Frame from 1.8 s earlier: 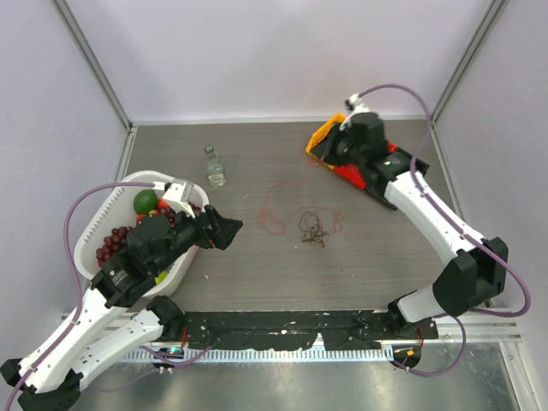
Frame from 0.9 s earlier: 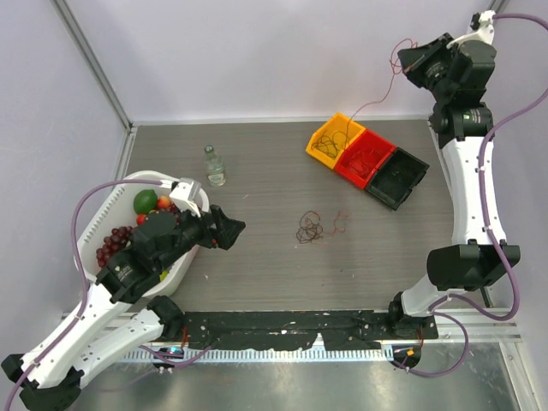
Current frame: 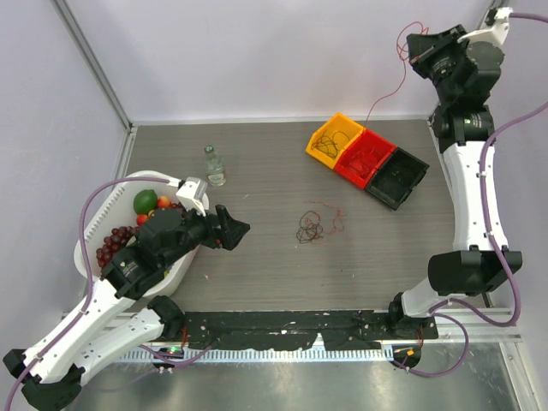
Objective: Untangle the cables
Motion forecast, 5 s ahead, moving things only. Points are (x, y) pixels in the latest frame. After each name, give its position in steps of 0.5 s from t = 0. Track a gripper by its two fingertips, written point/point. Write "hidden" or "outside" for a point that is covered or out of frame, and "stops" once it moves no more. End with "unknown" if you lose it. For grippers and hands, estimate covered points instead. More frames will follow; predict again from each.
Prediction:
thin red cable: (396, 75) (387, 104) (372, 142) (363, 160) (363, 160) (363, 160) (363, 160) (363, 160) hidden (363, 160) (363, 160)
robot's left gripper: (225, 218)/(248, 225) (225, 219)/(249, 225) (233, 219)/(256, 225) (236, 221)/(258, 226) (242, 227)/(264, 231) (259, 242)/(281, 243) (285, 253)/(307, 254) (295, 253)/(317, 255) (275, 240)/(296, 242) (269, 248)/(291, 251) (271, 250)/(294, 253)
robot's right gripper: (411, 38)/(411, 38) (397, 89)/(398, 89) (371, 151)/(371, 151) (369, 152)/(370, 153) (376, 147)/(390, 154) (333, 198)/(349, 202) (331, 221)/(343, 224) (329, 223)/(329, 223) (345, 143)/(354, 145) (325, 217)/(341, 225) (317, 230)/(329, 238)

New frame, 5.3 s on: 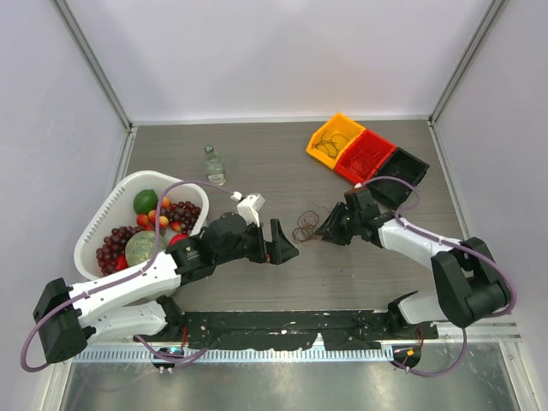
thin red cable: (326, 223) (334, 179) (344, 113) (351, 108) (341, 119) (287, 171) (288, 199) (288, 226) (285, 243) (277, 253) (279, 248)
thin brown cable: (306, 228) (301, 225) (314, 234) (355, 254) (365, 250) stops
robot's left gripper: (274, 247)/(297, 251) (273, 244)/(297, 248) (263, 236)/(286, 240) (266, 222)/(291, 230) (265, 213)/(288, 224) (238, 215)/(262, 223) (254, 227)/(281, 232) (244, 224)/(269, 226) (230, 220)/(254, 224) (225, 222)/(250, 228) (225, 223)/(250, 228)
robot's right gripper: (316, 233)/(322, 238) (316, 185)/(316, 185) (368, 111)/(368, 111) (354, 104)/(354, 104) (339, 117)/(339, 117) (294, 200)/(294, 200) (301, 241)/(302, 241) (293, 226)/(309, 225) (277, 223)/(291, 218) (267, 243)/(280, 234) (279, 236)/(279, 236)

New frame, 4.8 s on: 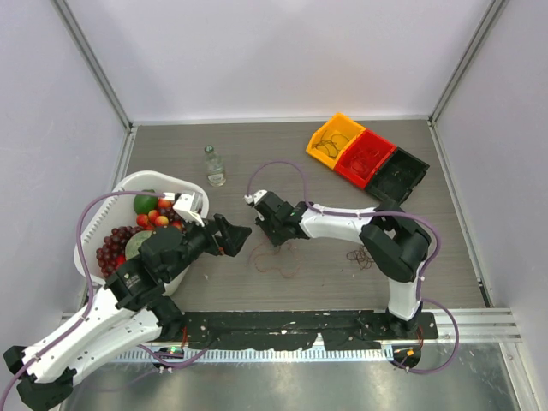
thin red cable: (273, 259) (284, 238) (292, 221) (293, 216) (292, 217) (292, 217) (292, 217) (293, 216) (303, 214) hidden hidden
robot's right gripper: (274, 240)/(277, 238) (288, 228)/(288, 228) (307, 178)/(307, 178) (301, 206)/(304, 205) (287, 211)/(304, 208) (276, 216)/(293, 211) (277, 220)/(293, 213) (283, 216)/(300, 207) (295, 212)/(301, 210) (299, 190)/(299, 190) (339, 137)/(339, 137)

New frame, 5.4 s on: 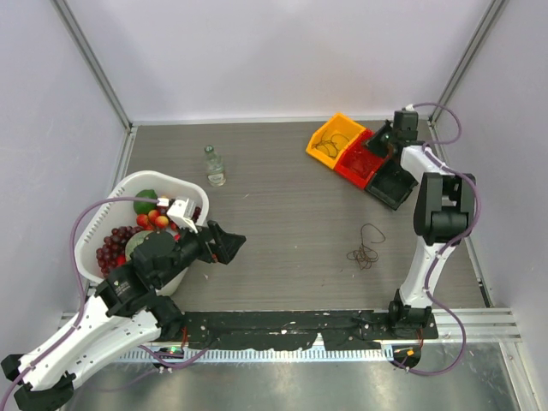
thin brown cable: (365, 250) (365, 250) (365, 250) (365, 250) (352, 251) (323, 254) (294, 256) (286, 252) (287, 245) (287, 228) (310, 208)
robot's left gripper: (220, 230)/(245, 236) (220, 230)/(246, 236) (220, 230)/(246, 236) (223, 232)/(248, 237) (231, 232)/(256, 238) (251, 236)/(274, 240) (253, 244)/(275, 243) (265, 259)/(279, 258) (278, 262)/(278, 262) (235, 217)/(235, 217) (178, 207)/(178, 207)
robot's right gripper: (361, 145)/(361, 145) (359, 148)/(359, 148) (355, 150)/(357, 150) (362, 130)/(376, 134) (370, 185)/(386, 194) (337, 253)/(342, 255) (280, 244)/(291, 246) (289, 254)/(295, 254) (292, 258)/(292, 258) (342, 220)/(342, 220) (392, 205)/(392, 205)

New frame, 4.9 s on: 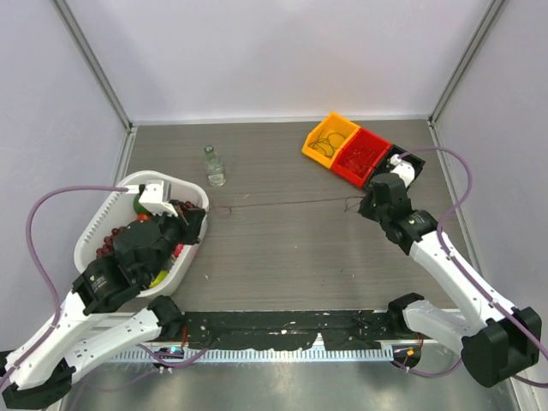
thin brown cable: (287, 204) (367, 217) (300, 221) (286, 234) (286, 251) (278, 258) (281, 254) (287, 239) (288, 210) (296, 182) (323, 135)
robot's left gripper: (201, 208)/(201, 208) (185, 207)/(186, 207) (208, 211)/(208, 211) (222, 218)/(222, 218) (246, 234)/(249, 234) (232, 225)/(234, 225) (228, 228)/(231, 229) (225, 228)/(228, 228) (223, 226)/(226, 227) (228, 223)/(231, 223) (241, 219)/(244, 220)
robot's right gripper: (366, 203)/(366, 203) (372, 205)/(372, 206) (309, 195)/(310, 195) (311, 209)/(311, 209) (292, 236)/(292, 236) (264, 247)/(281, 239) (264, 247)/(268, 245) (274, 217)/(274, 217) (262, 194)/(262, 194) (284, 153)/(284, 153) (324, 113)/(324, 113)

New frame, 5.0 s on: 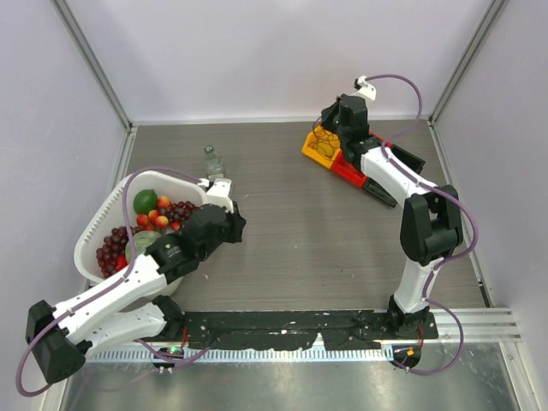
thin brown cable: (324, 135) (300, 160) (279, 224) stops
thin black cable: (325, 144) (325, 144) (325, 144) (325, 144) (325, 144) (325, 144) (325, 144) (325, 144) (327, 169) (332, 179) (336, 188)
robot's left gripper: (241, 219)/(244, 220) (245, 216)/(249, 217) (218, 186)/(233, 186) (203, 173)/(223, 173) (196, 168)/(217, 168) (197, 169)/(217, 169) (196, 170)/(216, 170) (195, 170)/(215, 170) (199, 178)/(219, 177) stops
robot's right gripper: (323, 113)/(324, 113) (290, 147)/(290, 147) (274, 185)/(289, 185) (324, 111)/(333, 122) (322, 128)/(326, 137) (324, 126)/(331, 136) (321, 133)/(325, 141) (318, 141)/(318, 141) (345, 204)/(345, 204) (357, 244)/(357, 244) (337, 200)/(337, 201)

